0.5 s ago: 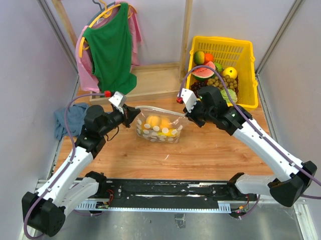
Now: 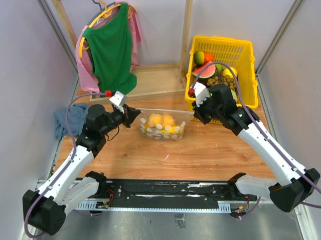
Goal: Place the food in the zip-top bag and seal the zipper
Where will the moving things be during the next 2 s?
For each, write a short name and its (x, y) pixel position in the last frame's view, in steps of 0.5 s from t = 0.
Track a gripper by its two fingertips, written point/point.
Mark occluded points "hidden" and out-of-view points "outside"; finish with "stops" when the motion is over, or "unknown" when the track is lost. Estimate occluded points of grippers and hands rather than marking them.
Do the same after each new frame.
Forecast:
zip-top bag of fruit: (163, 124) (158, 107) (159, 124) (159, 141) (159, 143)
robot's left gripper: (140, 111)/(140, 111) (136, 97)/(136, 97) (134, 125)/(136, 126) (116, 121)/(127, 121) (81, 120)/(96, 120)
robot's right gripper: (196, 114)/(196, 114) (187, 100)/(187, 100) (186, 134)/(187, 133) (193, 132)/(207, 122) (228, 124)/(252, 120)

